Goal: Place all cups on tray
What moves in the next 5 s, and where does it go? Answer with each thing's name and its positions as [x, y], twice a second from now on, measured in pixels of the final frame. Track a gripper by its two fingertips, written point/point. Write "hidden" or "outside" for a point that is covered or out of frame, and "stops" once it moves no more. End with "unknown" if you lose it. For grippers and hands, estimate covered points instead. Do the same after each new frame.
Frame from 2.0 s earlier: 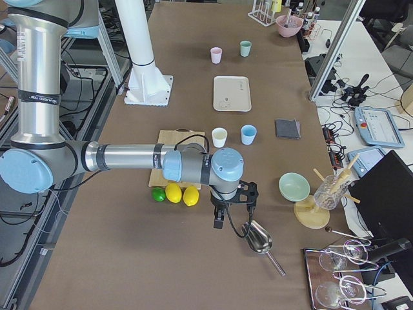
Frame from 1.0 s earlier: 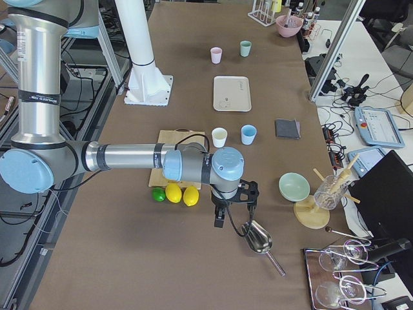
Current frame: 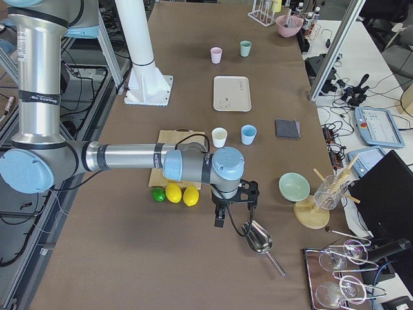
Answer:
robot's left gripper: outside outside outside outside [241, 3]/[240, 7] [230, 22]/[230, 28] [220, 36]/[219, 42] [217, 44]/[216, 50] [216, 49]/[216, 53] [216, 51]/[216, 51] [221, 49]/[221, 49]
robot's right gripper: [222, 199]/[219, 222] [222, 199]/[219, 222] [222, 198]/[219, 222] [223, 198]/[220, 221] [224, 196]/[221, 220] [225, 196]/[222, 219] [225, 196]/[222, 219] [225, 197]/[222, 220] [224, 197]/[221, 220] [225, 196]/[222, 219] [232, 179]/[230, 201]

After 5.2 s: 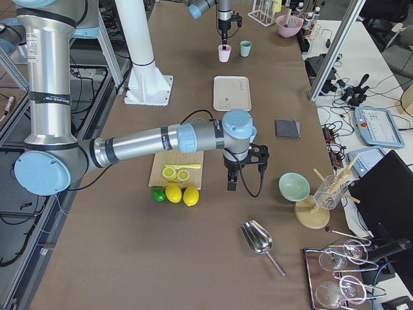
pink cup: [225, 54] [226, 61] [226, 68] [225, 73] [223, 78] [222, 79] [222, 79] [222, 79] hidden hidden hidden
cream cup: hidden hidden [219, 138] [219, 138] [219, 138] [219, 138] [219, 138] [218, 135] [220, 120] [221, 112] [222, 105]
robot's left gripper: [223, 50]/[223, 50] [227, 57]/[227, 58] [222, 69]/[222, 70] [221, 76]/[221, 76] [223, 68]/[224, 74] [225, 64]/[226, 71] [225, 63]/[227, 69] [232, 52]/[234, 59] [246, 35]/[246, 42] [253, 24]/[251, 31] [255, 22]/[252, 29]
robot's right gripper: [234, 167]/[232, 188] [236, 141]/[235, 159] [233, 131]/[232, 147] [232, 128]/[231, 144] [230, 123]/[228, 138] [221, 130]/[219, 144] [216, 137]/[215, 149] [217, 141]/[217, 142] [219, 125]/[219, 125] [222, 104]/[222, 104] [224, 94]/[224, 94]

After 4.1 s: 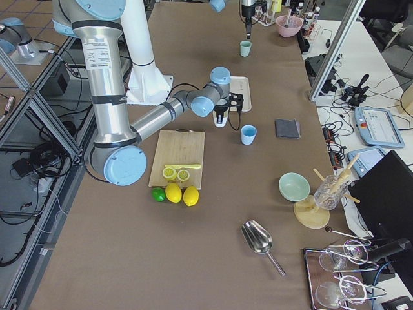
green cup: [245, 48] [245, 48] [245, 48] [245, 48] hidden hidden hidden hidden [250, 47] [249, 54] [245, 60]
cream cup: [220, 118] [221, 111] [223, 104] [224, 97] stops
robot's left gripper: [247, 33]/[248, 39] [253, 23]/[251, 30] [255, 22]/[252, 30] [255, 24]/[252, 31] [252, 26]/[249, 33] [249, 35]/[245, 41] [247, 42]/[244, 47] [247, 46]/[247, 46] [252, 41]/[252, 41] [248, 51]/[248, 51] [242, 60]/[242, 60]
robot's right gripper: [220, 121]/[220, 122] [222, 101]/[222, 101] [224, 94]/[224, 95] [224, 99]/[223, 100] [230, 88]/[228, 96] [237, 79]/[233, 91] [244, 80]/[240, 93] [251, 90]/[248, 105] [248, 110]/[247, 124] [251, 125]/[251, 140] [248, 129]/[249, 143]

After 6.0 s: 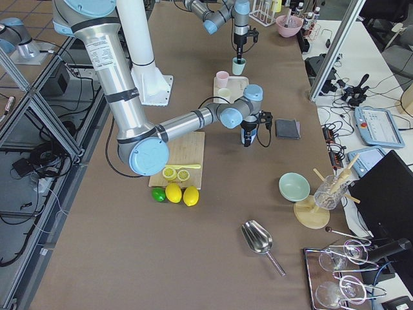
green cup: [239, 67] [237, 72] [236, 76] hidden hidden hidden [236, 77] stops
blue cup: [248, 135] [247, 133] [245, 131] [245, 118] [246, 105] [245, 96] [243, 95] [242, 95] [242, 97] [241, 98] hidden
robot's left gripper: [238, 63]/[238, 64] [235, 69]/[235, 69] [236, 72]/[236, 73] [238, 73]/[238, 75] [243, 65]/[242, 72] [248, 53]/[247, 59] [249, 41]/[247, 47] [250, 37]/[247, 42] [249, 33]/[247, 39] [248, 25]/[246, 30] [247, 11]/[245, 16]
robot's right gripper: [246, 134]/[246, 146] [245, 138]/[245, 139] [245, 134]/[245, 135] [246, 127]/[246, 128] [247, 106]/[247, 107] [244, 99]/[244, 99] [242, 97]/[242, 97] [241, 99]/[240, 99] [243, 93]/[242, 99] [252, 78]/[249, 91] [257, 96]/[255, 111]

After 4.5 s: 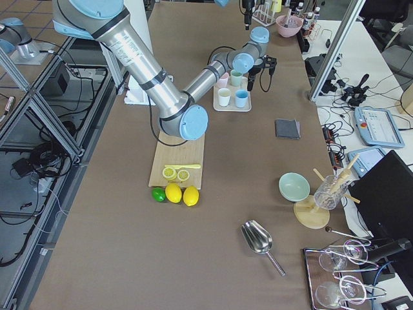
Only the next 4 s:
robot's left gripper: [248, 25]/[246, 30] [247, 11]/[244, 17] [247, 2]/[246, 8] outside/[242, 2] outside stops
robot's right gripper: [252, 78]/[249, 91] [257, 95]/[255, 110] [251, 140]/[252, 158] [239, 189]/[241, 211] [235, 204]/[237, 228] [237, 203]/[238, 226] [240, 202]/[241, 225] stops

